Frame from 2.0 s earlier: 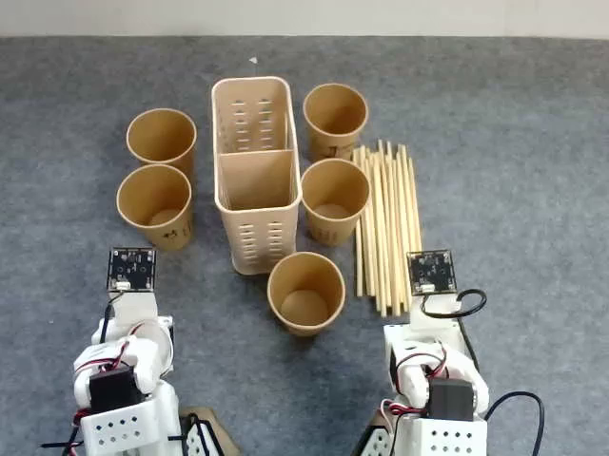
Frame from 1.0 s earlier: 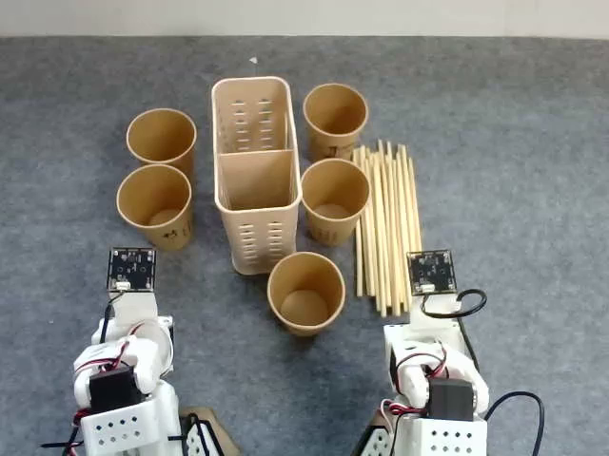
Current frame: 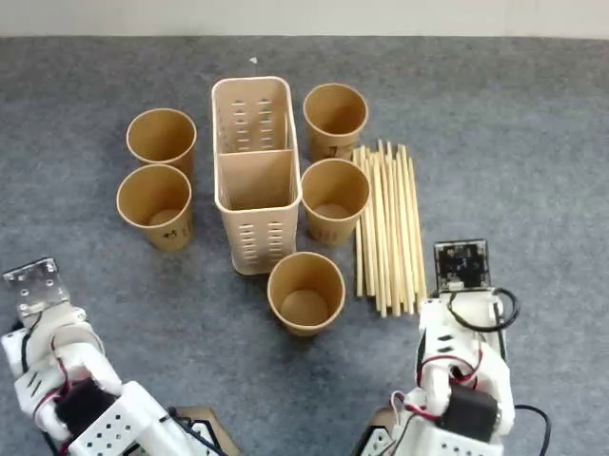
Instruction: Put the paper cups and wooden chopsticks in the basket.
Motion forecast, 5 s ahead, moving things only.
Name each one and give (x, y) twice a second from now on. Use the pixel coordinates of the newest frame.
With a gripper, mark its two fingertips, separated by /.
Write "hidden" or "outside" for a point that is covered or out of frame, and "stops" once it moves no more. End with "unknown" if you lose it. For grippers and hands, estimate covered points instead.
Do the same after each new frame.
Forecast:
left gripper: (50, 325)/(59, 321) (20, 266)/(51, 258) (35, 199)/(76, 194) (48, 183)/(92, 183) (59, 180)/(103, 185) (64, 192)/(108, 198) (70, 204)/(114, 211) (78, 211)/(121, 220) (95, 203)/(136, 214) (115, 201)/(145, 211) (132, 204)/(140, 207)
right gripper: (449, 304)/(460, 304) (412, 181)/(431, 179) (370, 145)/(399, 143) (354, 152)/(385, 149) (344, 163)/(377, 160) (344, 178)/(375, 174) (344, 193)/(374, 187) (346, 204)/(372, 199) (351, 204)/(366, 201) (354, 204)/(363, 202) (359, 205)/(368, 203)

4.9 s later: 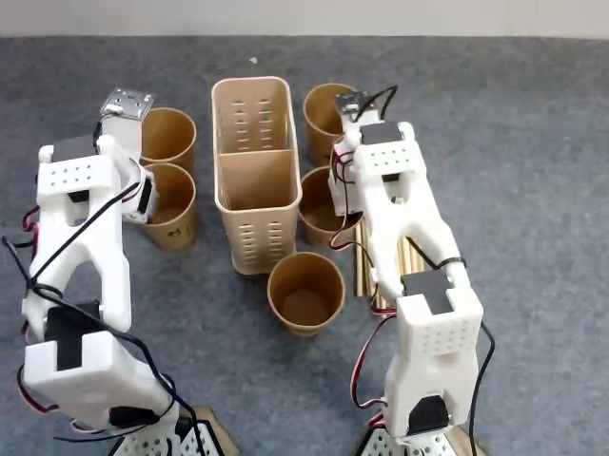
brown paper cup: (162, 205) (152, 189) (143, 173) (214, 127) (266, 113) (258, 120) (253, 119) stops
brown paper cup: (332, 206) (351, 218) (369, 230) (375, 220) (365, 185) (331, 121) (282, 104) (261, 109) (255, 112) stops
left gripper: (136, 207)/(144, 210) (116, 192)/(124, 194) (96, 177)/(105, 178) (170, 125)/(179, 126) (227, 105)/(236, 107) (200, 100)/(230, 101) (111, 96)/(156, 93) (59, 102)/(105, 95) (60, 113)/(104, 107) (61, 128)/(104, 122) (63, 141)/(106, 136)
right gripper: (354, 204)/(363, 202) (380, 209)/(390, 206) (406, 213)/(416, 209) (414, 204)/(424, 200) (403, 172)/(414, 168) (367, 111)/(378, 108) (315, 94)/(325, 91) (291, 100)/(304, 95) (293, 93)/(331, 83) (343, 108)/(383, 104) (345, 131)/(383, 127)

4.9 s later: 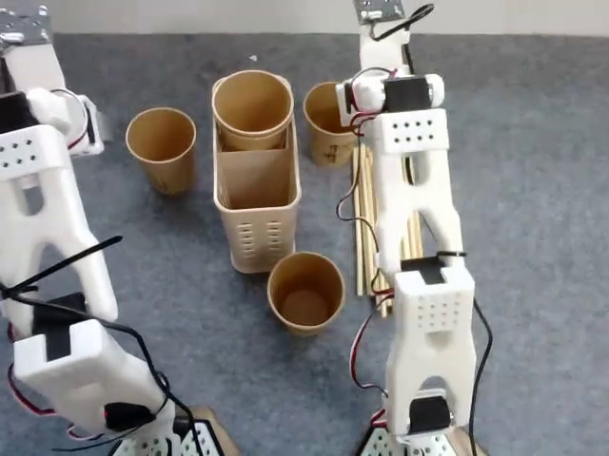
brown paper cup: (164, 151) (164, 151) (164, 151) (164, 151) (164, 151) (164, 151) (164, 152) (165, 152) (147, 113) (149, 82) (231, 85)
brown paper cup: (335, 124) (335, 124) (334, 122) (334, 123) (335, 123) (337, 126) (341, 129) (346, 134) (357, 114) (361, 103) (338, 126)
left gripper: (65, 141)/(108, 136) (55, 141)/(98, 135) (49, 143)/(92, 138) (47, 145)/(90, 140) (51, 151)/(94, 146) (69, 153)/(112, 149) (96, 151)/(138, 147) (120, 150)/(160, 146) (106, 117)/(128, 115) (111, 90)/(119, 89) (189, 82)/(198, 83)
right gripper: (345, 131)/(383, 127) (345, 131)/(383, 127) (354, 132)/(390, 130) (355, 126)/(392, 124) (348, 127)/(383, 124) (350, 131)/(377, 128) (359, 132)/(377, 130) (368, 133)/(377, 132) (384, 113)/(394, 113) (393, 102)/(404, 100) (376, 120)/(386, 117)

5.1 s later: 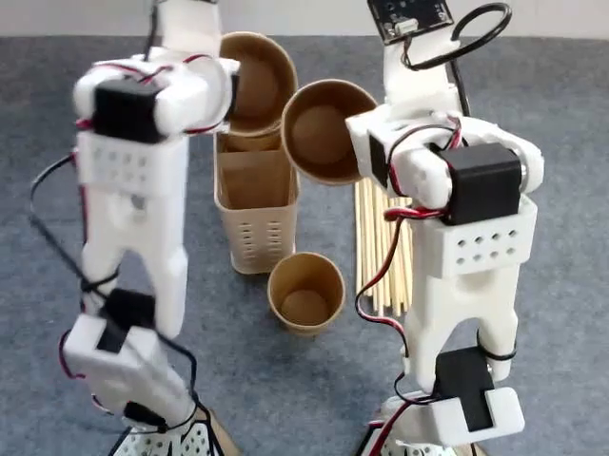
brown paper cup: (247, 85) (245, 86) (226, 76) (240, 77) (248, 98) (252, 110) stops
brown paper cup: (333, 131) (320, 116) (301, 87) (302, 92) (300, 83) (291, 82) (273, 92) (255, 102) stops
brown paper cup: (305, 294) (305, 294) (305, 294) (305, 294) (305, 294) (305, 294) (305, 294) (305, 294) (305, 295) (304, 296) (304, 310)
left gripper: (205, 81)/(214, 82) (205, 89)/(259, 100) (152, 70)/(220, 75) (188, 69)/(252, 73) (168, 48)/(238, 42) (139, 41)/(211, 28) (98, 54)/(165, 40) (58, 68)/(120, 52) (52, 82)/(111, 68) (55, 96)/(112, 85) (66, 160)/(123, 157)
right gripper: (372, 123)/(383, 121) (362, 104)/(373, 100) (337, 75)/(354, 69) (337, 79)/(354, 73) (335, 71)/(353, 65) (327, 70)/(349, 63) (309, 80)/(342, 69) (291, 89)/(335, 76) (297, 181)/(336, 164) (308, 294)/(341, 273) (317, 301)/(335, 289)

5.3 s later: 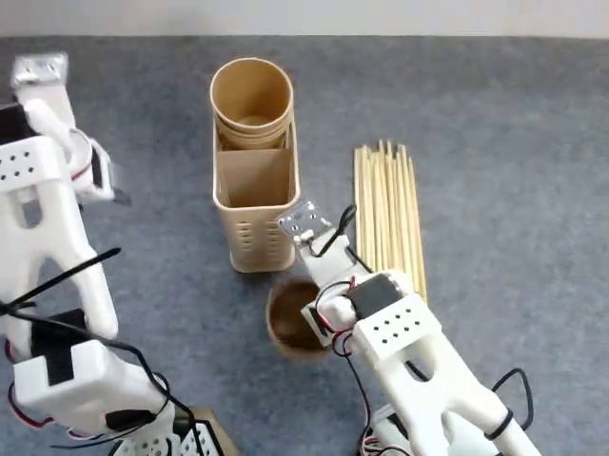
brown paper cup: (304, 318) (309, 222) (314, 126) (275, 93) (275, 109) (273, 99) (252, 97) (252, 106) stops
left gripper: (72, 199)/(129, 200) (92, 240)/(146, 240) (112, 282)/(162, 280) (118, 291)/(167, 288) (118, 291)/(167, 288) (118, 291)/(167, 288) (118, 291)/(167, 288) (118, 291)/(167, 288) (119, 291)/(167, 288) (120, 291)/(168, 289) (124, 291)/(172, 290)
right gripper: (323, 305)/(332, 299) (335, 210)/(345, 205) (348, 115)/(358, 111) (304, 84)/(315, 79) (302, 98)/(312, 93) (295, 89)/(306, 85) (265, 89)/(287, 79) (268, 107)/(292, 99) (319, 127)/(350, 124) (379, 148)/(421, 149) (395, 224)/(432, 224)

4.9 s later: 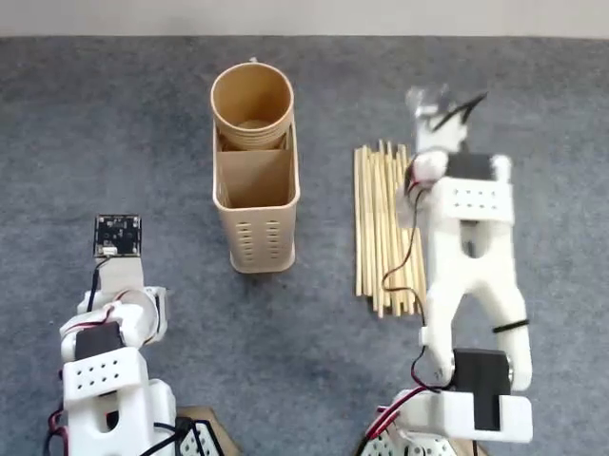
right gripper: (399, 216)/(437, 217) (385, 245)/(419, 241) (384, 248)/(416, 244) (385, 243)/(419, 239) (380, 246)/(416, 242) (380, 248)/(416, 246) (395, 243)/(429, 244) (397, 235)/(431, 237) (399, 220)/(433, 222) (392, 226)/(422, 224) (389, 228)/(419, 225)

